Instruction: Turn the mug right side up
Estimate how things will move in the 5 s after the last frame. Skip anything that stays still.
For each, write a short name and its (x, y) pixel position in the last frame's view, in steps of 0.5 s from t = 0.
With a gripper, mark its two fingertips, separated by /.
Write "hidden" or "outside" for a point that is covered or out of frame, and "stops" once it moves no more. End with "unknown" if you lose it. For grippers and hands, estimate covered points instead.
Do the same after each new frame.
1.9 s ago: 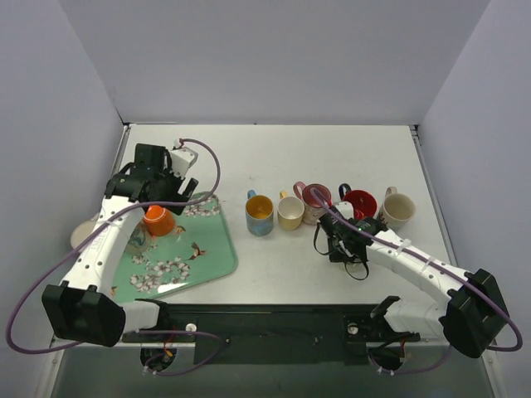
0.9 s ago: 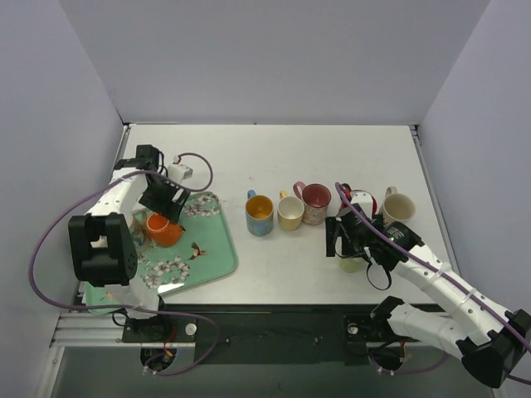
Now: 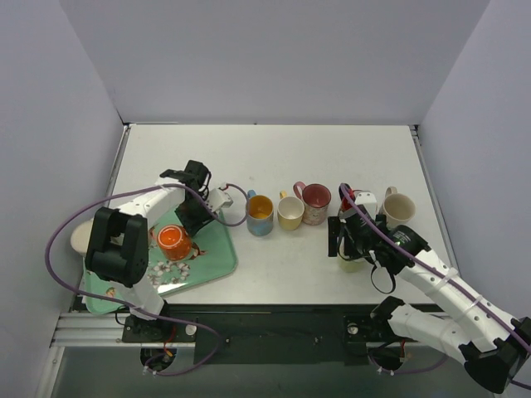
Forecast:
orange mug: (174, 242) (178, 239) (197, 220) (213, 210) (276, 222) (318, 255) stops
tall cream patterned mug: (133, 234) (133, 234) (133, 234) (133, 234) (133, 234) (133, 234) (133, 234) (133, 234) (136, 240) (140, 247) (158, 238)
left gripper: (195, 233)/(185, 227) (196, 230)/(190, 227) (209, 202)/(203, 203) (221, 182)/(216, 186) (188, 199)/(171, 191) (163, 216)/(145, 207) (146, 221)/(129, 211) (151, 228)/(135, 217) (153, 235)/(142, 227) (154, 237)/(147, 234) (169, 226)/(161, 227)
right gripper: (333, 252)/(362, 250) (334, 253)/(363, 251) (262, 242)/(288, 226) (203, 226)/(223, 209) (266, 236)/(268, 221) (300, 260)/(307, 255) (296, 267)/(314, 260) (289, 262)/(314, 255) (295, 261)/(321, 255) (302, 262)/(327, 255) (279, 256)/(302, 245)

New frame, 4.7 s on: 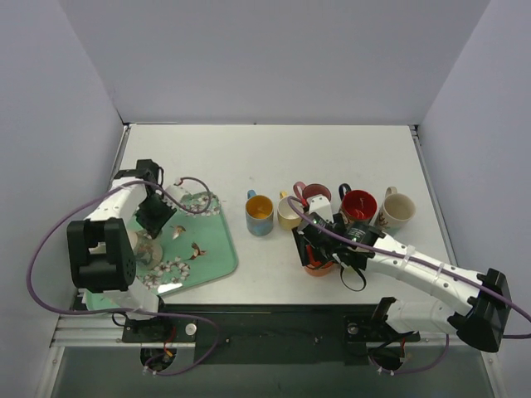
tall cream patterned mug: (144, 248) (169, 230) (195, 212) (201, 218) (211, 221) hidden hidden (290, 258) stops
left gripper: (156, 236)/(150, 235) (181, 217)/(170, 221) (205, 197)/(189, 208) (210, 205)/(194, 215) (208, 211)/(188, 226) (182, 220)/(161, 225) (144, 225)/(128, 217) (124, 230)/(110, 220) (125, 243)/(111, 232) (130, 248)/(119, 241) (140, 216)/(132, 217)
right gripper: (304, 262)/(329, 255) (258, 252)/(280, 237) (213, 241)/(232, 219) (219, 237)/(238, 213) (221, 237)/(238, 215) (244, 252)/(255, 240) (269, 263)/(277, 258) (266, 266)/(281, 261) (265, 266)/(285, 260) (269, 265)/(292, 257) (270, 256)/(289, 242)

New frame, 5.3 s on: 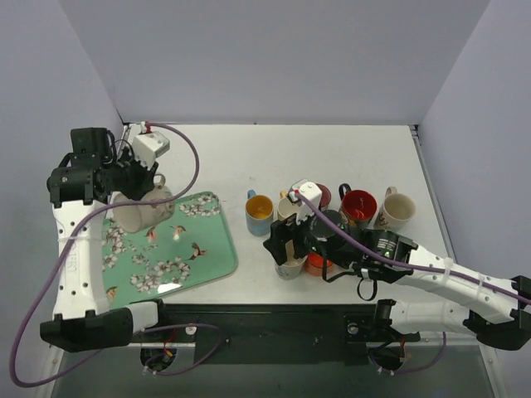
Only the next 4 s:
floral mug with green interior: (143, 208) (213, 210) (220, 206) hidden hidden (258, 255) stops
left gripper: (154, 184)/(144, 190) (214, 182)/(207, 188) (219, 179)/(209, 185) (172, 188)/(149, 184) (168, 196)/(145, 193) (170, 204)/(148, 201) (175, 199)/(152, 198) (176, 199)/(153, 200) (174, 202)/(141, 205)
right gripper: (268, 246)/(281, 227) (223, 224)/(244, 204) (214, 221)/(231, 208) (248, 267)/(255, 260) (239, 268)/(249, 263) (245, 263)/(260, 258) (269, 229)/(292, 226) (369, 212)/(415, 231) (381, 229)/(420, 250)

